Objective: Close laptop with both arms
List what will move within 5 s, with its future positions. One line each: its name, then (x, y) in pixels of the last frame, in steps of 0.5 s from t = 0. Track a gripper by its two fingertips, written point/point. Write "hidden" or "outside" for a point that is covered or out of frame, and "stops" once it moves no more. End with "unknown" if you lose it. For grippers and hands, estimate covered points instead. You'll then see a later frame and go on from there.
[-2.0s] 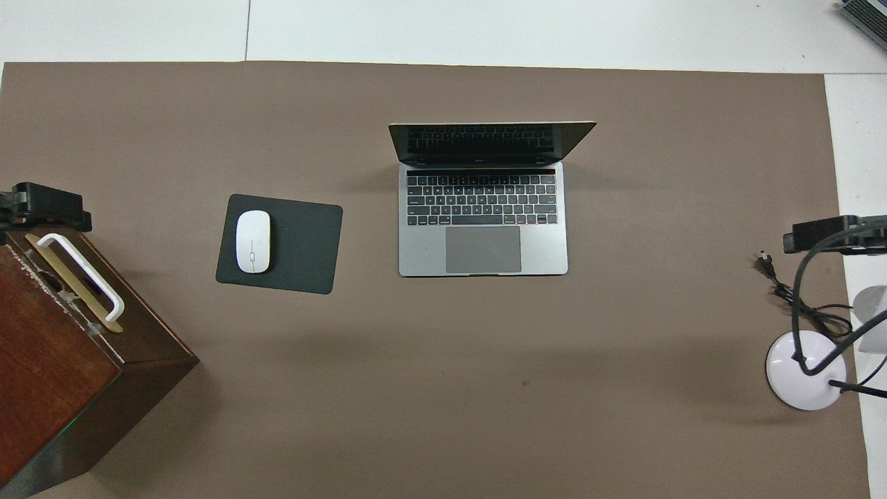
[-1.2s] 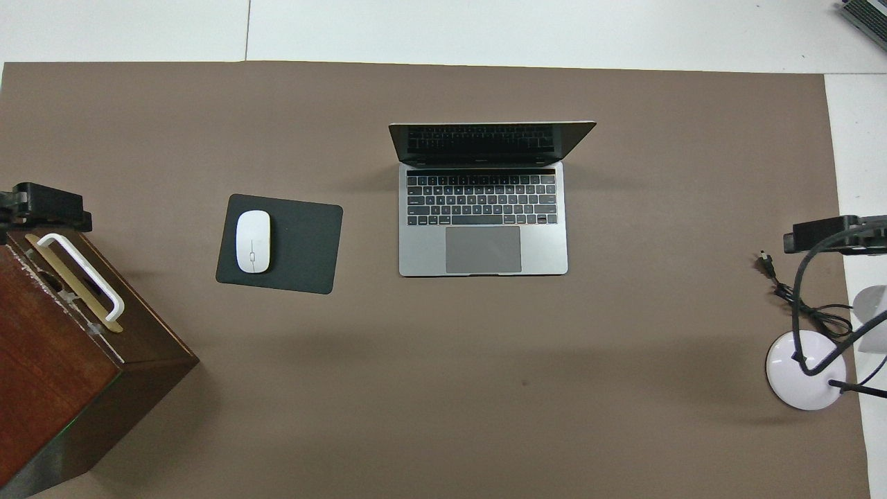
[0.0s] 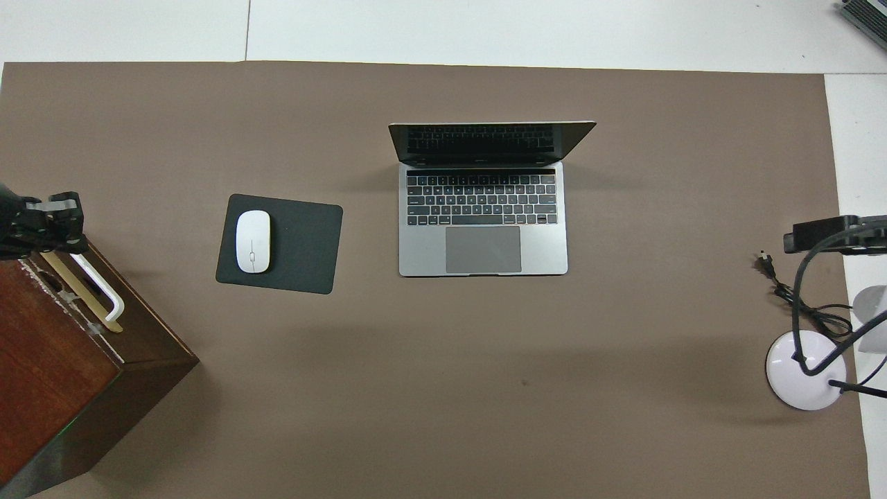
robot's left gripper: (78, 241)/(75, 242) (115, 243)/(114, 243) (167, 244)/(167, 245) (200, 255)/(200, 255) (234, 257)/(234, 258) (246, 250)/(246, 250) (288, 245)/(288, 245) (323, 251)/(323, 251) (344, 240)/(344, 240) (397, 247)/(398, 247) (408, 247)/(408, 247)
robot's right gripper: (868, 245)/(790, 243) (868, 245)/(791, 243) (869, 245)/(791, 243) (867, 245)/(789, 243) (850, 244)/(787, 244) (809, 244)/(808, 244) (790, 240)/(790, 240) (750, 224)/(749, 224) (707, 210)/(706, 210) (673, 199)/(672, 199) (649, 172)/(649, 172)

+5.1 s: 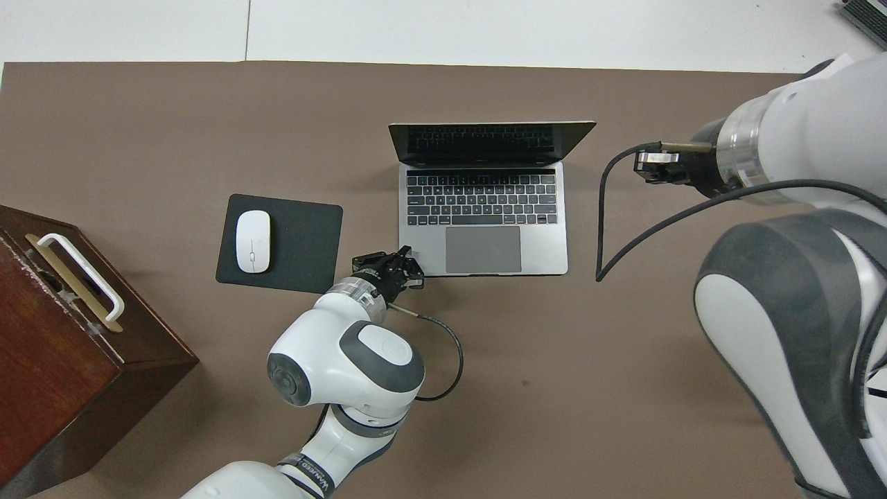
robot's right gripper: (641, 167)/(640, 167) (602, 153)/(602, 152) (572, 138)/(572, 138) (556, 106)/(556, 106) (533, 88)/(532, 88) (519, 75)/(518, 75) (504, 68)/(504, 68) (498, 71)/(498, 71) (483, 78)/(483, 77) (483, 93)/(482, 93) (483, 108)/(482, 108)

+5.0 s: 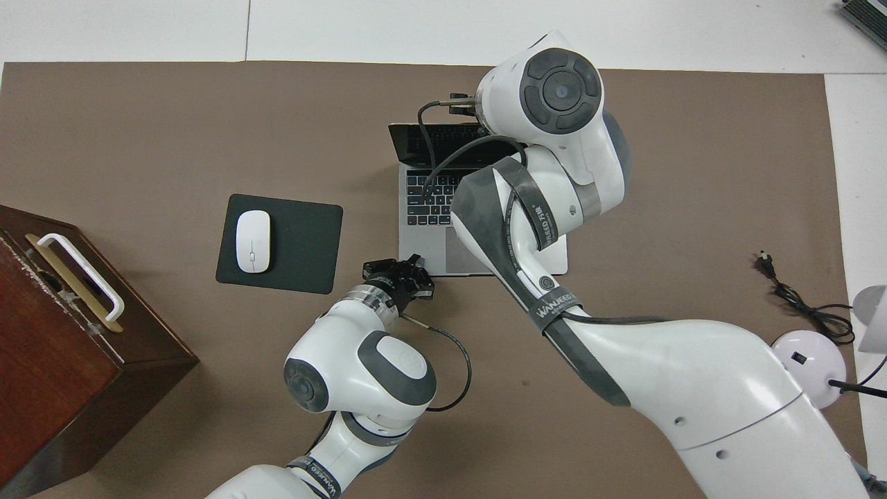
silver laptop: (486, 198) (486, 199) (486, 201) (486, 204) (486, 207) (486, 211) stops
robot's right gripper: (482, 108)/(482, 108) (479, 112)/(479, 112) (479, 116)/(478, 116) (481, 127)/(480, 127) (483, 131)/(482, 131) (483, 137)/(483, 137) (485, 154)/(484, 154) (483, 172)/(483, 172) (483, 176)/(483, 176) (485, 184)/(485, 184) (486, 187)/(485, 187)

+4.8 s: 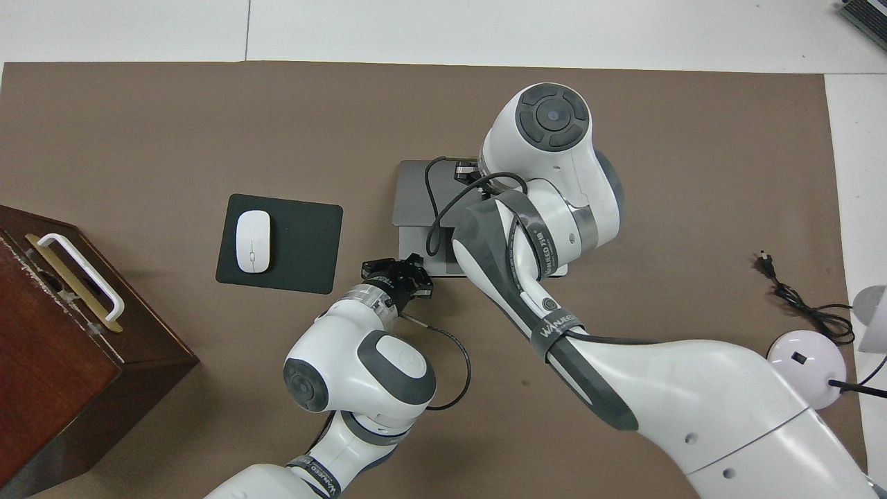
robot's right gripper: (486, 187)/(485, 186) (486, 191)/(485, 191) (486, 195)/(485, 195) (487, 200)/(486, 199) (487, 202)/(487, 202) (488, 203)/(487, 203) (489, 206)/(489, 206) stops

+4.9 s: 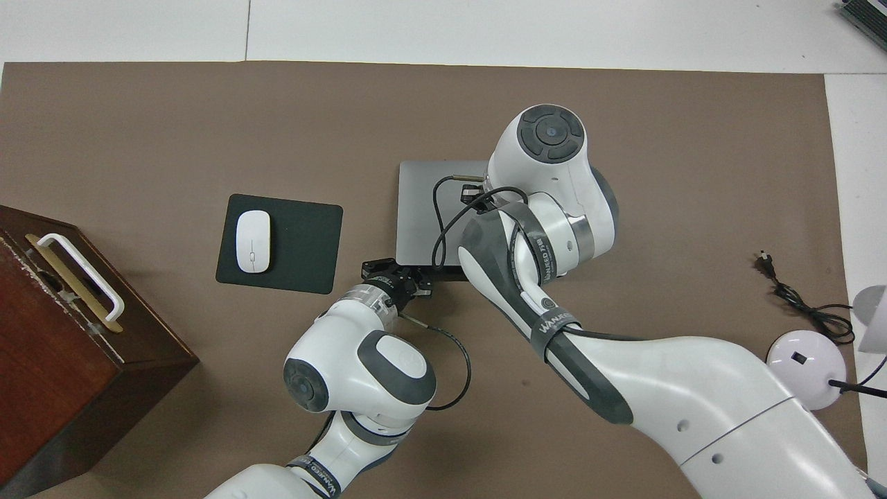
robot's left gripper: (416, 254)/(416, 254) (416, 254)/(416, 254) (416, 254)/(416, 254) (416, 254)/(416, 254) (416, 254)/(416, 254) (414, 254)/(415, 254) (409, 254)/(410, 254) (405, 266)/(405, 267) (401, 266)/(401, 266) (368, 238)/(369, 238) (335, 206)/(335, 206)
robot's right gripper: (490, 212)/(490, 212) (490, 212)/(490, 212) (490, 213)/(490, 213) (494, 205)/(494, 205) (497, 199)/(496, 199) (503, 190)/(502, 189) (518, 176)/(517, 175) (551, 169)/(550, 169) (607, 162)/(607, 162) (636, 164)/(636, 164) (660, 167)/(660, 167)

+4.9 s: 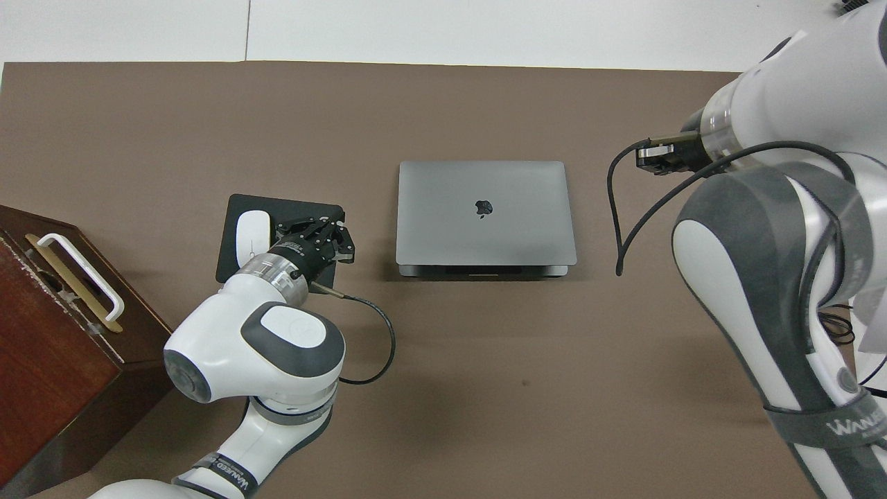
robot's left gripper: (341, 213)/(342, 213) (304, 177)/(304, 177) (271, 149)/(272, 149) (241, 133)/(241, 133) (198, 133)/(198, 134) (173, 149)/(173, 149) (131, 184)/(131, 185) (92, 233)/(91, 234) (52, 255)/(45, 261) (52, 264)/(16, 292) (59, 220)/outside
robot's right gripper: (658, 166)/(657, 166) (668, 166)/(668, 166) (693, 166)/(692, 166) (726, 169)/(690, 168) (756, 172)/(682, 170) (763, 177)/(689, 174) (771, 182)/(699, 174) (791, 194)/(718, 184) (814, 213)/(738, 201) (833, 233)/(756, 221) (841, 238)/(764, 225)

